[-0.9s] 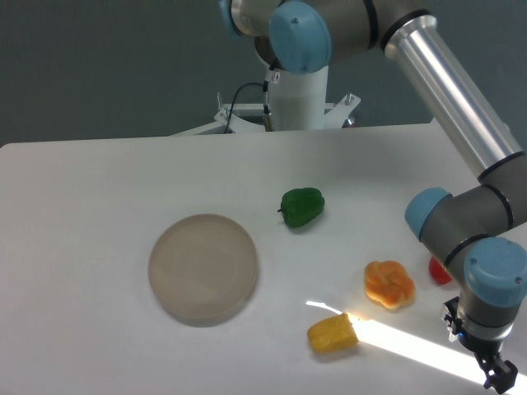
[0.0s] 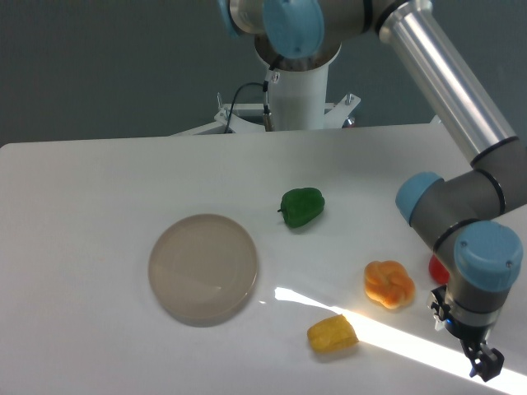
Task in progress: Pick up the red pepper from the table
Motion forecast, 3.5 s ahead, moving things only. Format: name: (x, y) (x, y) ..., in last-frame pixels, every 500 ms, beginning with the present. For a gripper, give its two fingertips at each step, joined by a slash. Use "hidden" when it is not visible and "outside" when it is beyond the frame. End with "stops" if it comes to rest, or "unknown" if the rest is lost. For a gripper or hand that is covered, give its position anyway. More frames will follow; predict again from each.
red pepper: (450, 263) (450, 263) (450, 263) (450, 263) (450, 263) (450, 263) (450, 263) (441, 278)
gripper: (475, 372)/(442, 327) (489, 331)/(454, 289) (513, 288)/(480, 249) (490, 275)/(457, 239) (476, 264)/(442, 231) (468, 268)/(435, 237) (463, 267)/(443, 249) (465, 276)/(452, 263)

